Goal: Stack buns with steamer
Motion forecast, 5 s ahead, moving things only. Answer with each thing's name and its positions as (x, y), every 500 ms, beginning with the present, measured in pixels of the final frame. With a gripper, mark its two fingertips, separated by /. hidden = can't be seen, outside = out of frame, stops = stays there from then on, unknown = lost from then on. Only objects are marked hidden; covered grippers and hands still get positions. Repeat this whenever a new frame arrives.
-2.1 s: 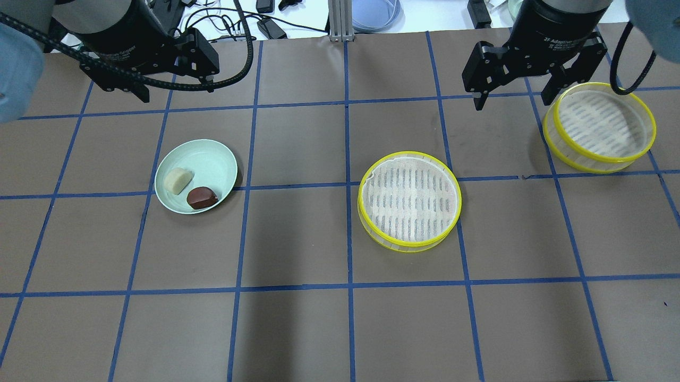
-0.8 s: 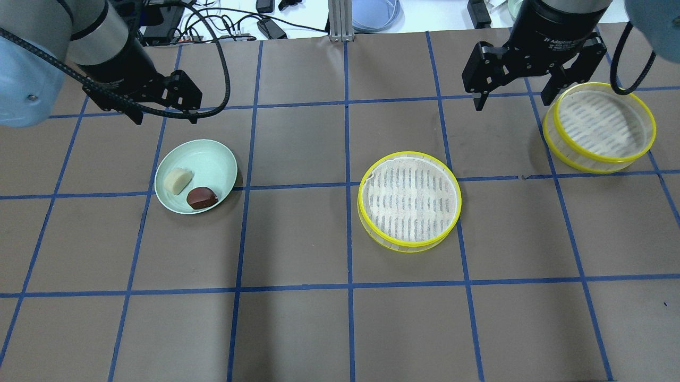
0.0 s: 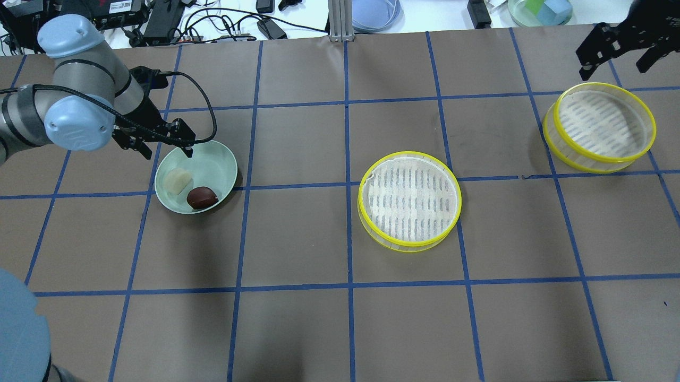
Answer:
white bun: (178, 180) (178, 180) (178, 180) (178, 183) (177, 177) (177, 166) (200, 154) (279, 154) (338, 158) hidden (414, 184)
yellow-rimmed steamer tray: (599, 127) (599, 127) (599, 127) (599, 127) (604, 132) (611, 139) (626, 137) (643, 135) (651, 138) (650, 143) (646, 148)
robot's left gripper: (157, 163)/(194, 161) (164, 170)/(199, 169) (167, 169)/(199, 168) (173, 176)/(194, 176) (176, 184)/(191, 184) (178, 172)/(181, 172) (201, 148)/(205, 148) (280, 149)/(284, 148) (361, 162)/(365, 161) (394, 183)/(399, 182) (384, 191)/(415, 181)
robot's right gripper: (602, 82)/(649, 73) (623, 105)/(662, 94) (620, 128)/(654, 121) (626, 134)/(658, 128) (637, 137)/(647, 135) (649, 132)/(652, 132) outside outside outside outside outside

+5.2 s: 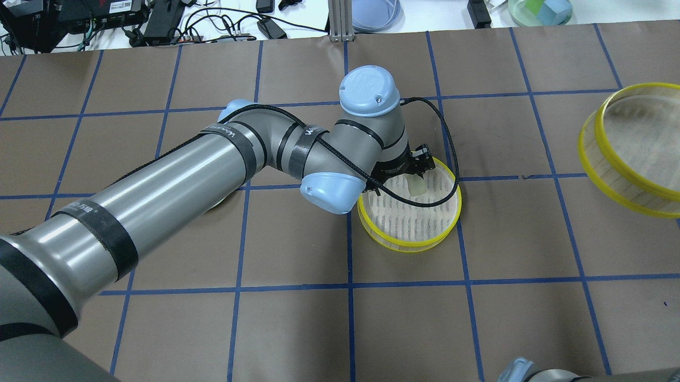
yellow-rimmed steamer tray: (645, 150) (630, 141) (603, 137) (563, 138) (492, 146) (440, 167) (416, 181) (412, 188) stops
robot's left gripper: (380, 192)/(419, 178) (380, 190)/(419, 177) (362, 169)/(402, 156) (282, 145)/(325, 138) (216, 148)/(257, 141) (180, 169)/(220, 161) (179, 189)/(214, 182) (181, 194)/(215, 186) (186, 196)/(217, 187) (190, 197)/(220, 189) (196, 198)/(215, 194)
robot's right gripper: outside outside (672, 133)/(677, 133) (614, 136)/(619, 136) (530, 152)/(535, 152) (485, 175)/(490, 175) (466, 185)/(470, 186) stops

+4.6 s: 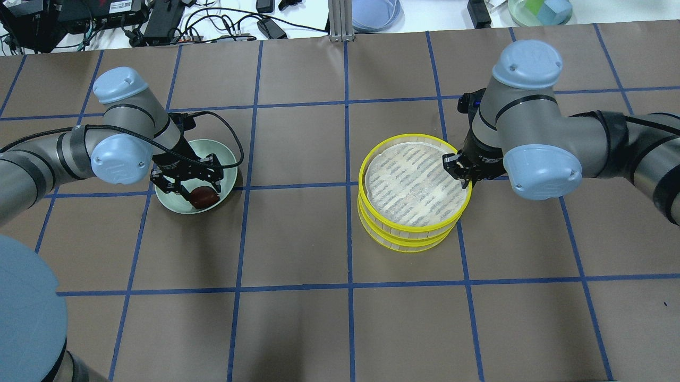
brown bun: (203, 196) (204, 196) (202, 188) (198, 170) (264, 154) (314, 159) (368, 167) (409, 167) (419, 148) (402, 154) (398, 155)
robot's left gripper: (190, 198)/(219, 190) (199, 198)/(213, 195) (201, 189)/(205, 188) (199, 157)/(204, 156) (259, 152)/(264, 150) (341, 162)/(346, 159) (384, 163)/(389, 159) (390, 174)/(405, 162) (369, 165)/(404, 141) (275, 126)/(320, 112) (176, 103)/(229, 99)
robot's right gripper: (463, 186)/(468, 186) (463, 187)/(467, 187) (460, 184)/(473, 184) (461, 141)/(512, 141) (482, 88)/(544, 90) (496, 94)/(561, 93) stops

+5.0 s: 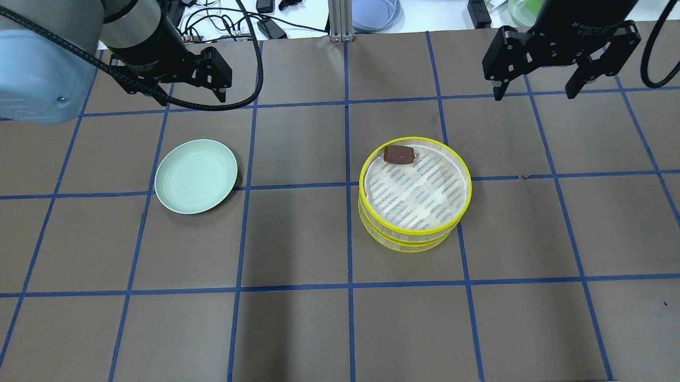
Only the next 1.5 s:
robot's left gripper: (175, 103)/(227, 99) (153, 101)/(209, 98) (157, 103)/(213, 100) (158, 105)/(214, 102)

